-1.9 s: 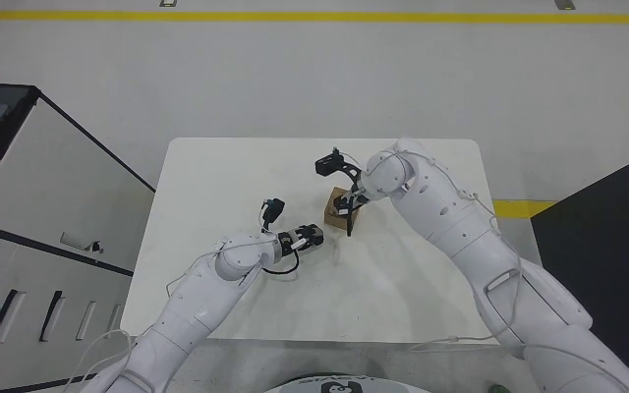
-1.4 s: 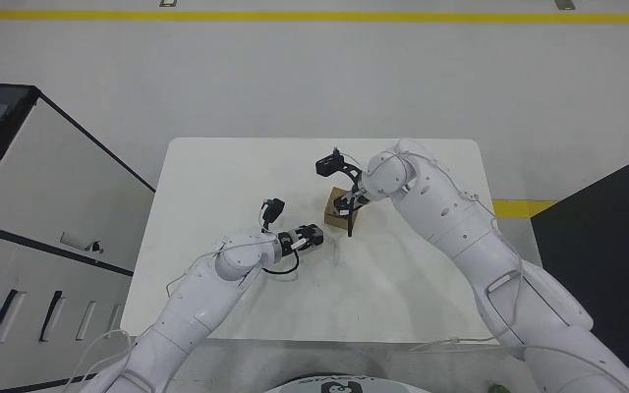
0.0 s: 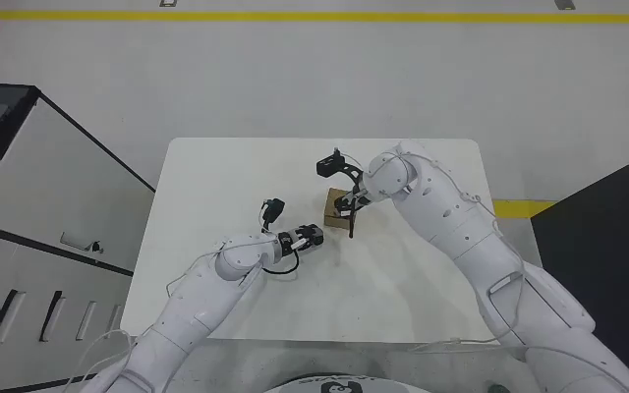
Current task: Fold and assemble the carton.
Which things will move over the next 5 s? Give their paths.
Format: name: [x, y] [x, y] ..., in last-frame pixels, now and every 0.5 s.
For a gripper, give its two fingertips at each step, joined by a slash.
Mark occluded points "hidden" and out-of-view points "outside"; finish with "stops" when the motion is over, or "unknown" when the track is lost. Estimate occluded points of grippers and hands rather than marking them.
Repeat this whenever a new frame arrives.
robot's left gripper: [323, 231]/[323, 231] [323, 231]/[323, 231] [323, 231]/[323, 231] [323, 231]/[323, 231] [323, 231]/[323, 231] [318, 235]/[330, 224] [310, 233]/[333, 213] [306, 220]/[340, 226] [313, 216]/[349, 235] [328, 228]/[359, 251] [327, 217]/[360, 238]
robot's right gripper: [340, 213]/[340, 213] [339, 209]/[339, 209] [341, 213]/[341, 213] [340, 213]/[341, 213] [334, 205]/[347, 198] [337, 191]/[373, 181] [333, 185]/[364, 181] [331, 184]/[361, 183] [328, 184]/[359, 183] stops

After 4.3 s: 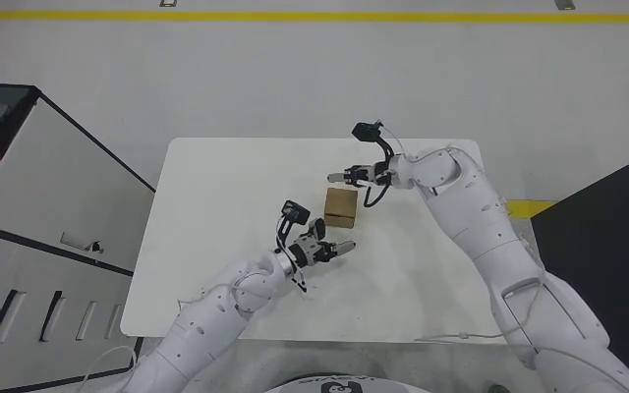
robot's left gripper: [322, 224]/[355, 246] [329, 222]/[361, 243] [324, 212]/[358, 233] [318, 207]/[352, 228] [317, 204]/[350, 231] [314, 197]/[346, 237] [304, 192]/[340, 229] [306, 193]/[342, 229] stops
robot's right gripper: [327, 180]/[359, 178] [324, 183]/[355, 183] [327, 185]/[357, 186] [330, 187]/[360, 189] [331, 186]/[362, 186] [331, 186]/[362, 186] [331, 186]/[362, 186] [331, 186]/[362, 186] [327, 186]/[355, 181] [334, 196]/[334, 196] [330, 201]/[330, 201]

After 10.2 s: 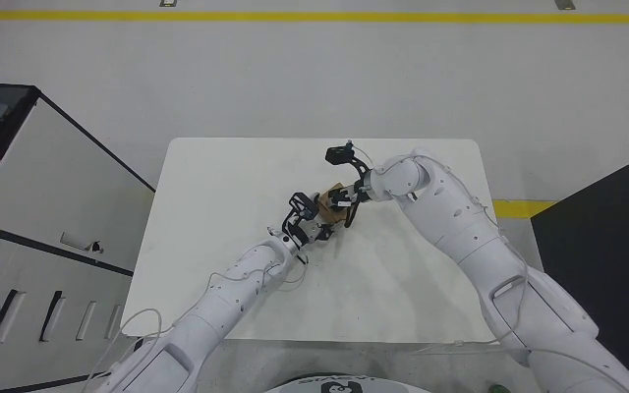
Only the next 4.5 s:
brown cardboard carton: [336, 204] [336, 203] [337, 200] [341, 198] [332, 191] [329, 187] [328, 184] [324, 182] [309, 180] [291, 178]
robot's left gripper: [316, 193]/[348, 224] [323, 196]/[344, 215] [322, 192]/[344, 212] [328, 190]/[349, 212] [316, 182]/[338, 205] [316, 181]/[336, 211] [307, 163]/[326, 199] [306, 163]/[323, 204] [280, 154]/[295, 199] [276, 155]/[290, 203]
robot's right gripper: [330, 204]/[331, 204] [331, 203]/[331, 203] [331, 183]/[356, 183] [365, 172]/[382, 182] [387, 167]/[393, 184] [424, 165]/[417, 184] stops

